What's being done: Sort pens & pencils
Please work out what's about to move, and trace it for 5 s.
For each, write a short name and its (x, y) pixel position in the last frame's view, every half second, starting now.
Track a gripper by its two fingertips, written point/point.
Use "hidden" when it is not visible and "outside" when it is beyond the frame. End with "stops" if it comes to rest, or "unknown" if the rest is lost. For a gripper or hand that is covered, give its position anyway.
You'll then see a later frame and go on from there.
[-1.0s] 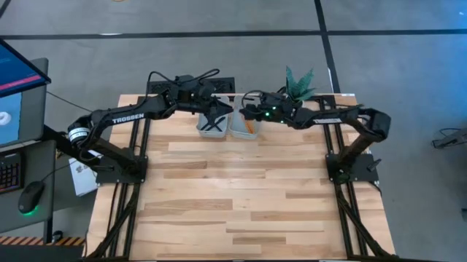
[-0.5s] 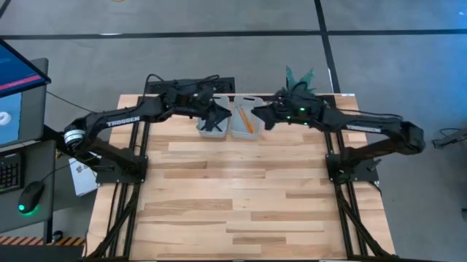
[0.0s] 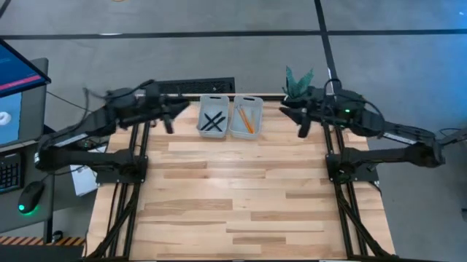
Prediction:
robot's left gripper: (190, 98)/(191, 101) (170, 109)/(172, 112) (172, 118)/(173, 120) (171, 122)/(172, 125) (176, 128)/(178, 130) stops
robot's right gripper: (279, 108)/(280, 102) (292, 115)/(294, 108) (292, 124)/(294, 117) (296, 130)/(297, 123) (295, 133)/(296, 126) (292, 135)/(294, 129) (289, 142)/(290, 136) stops

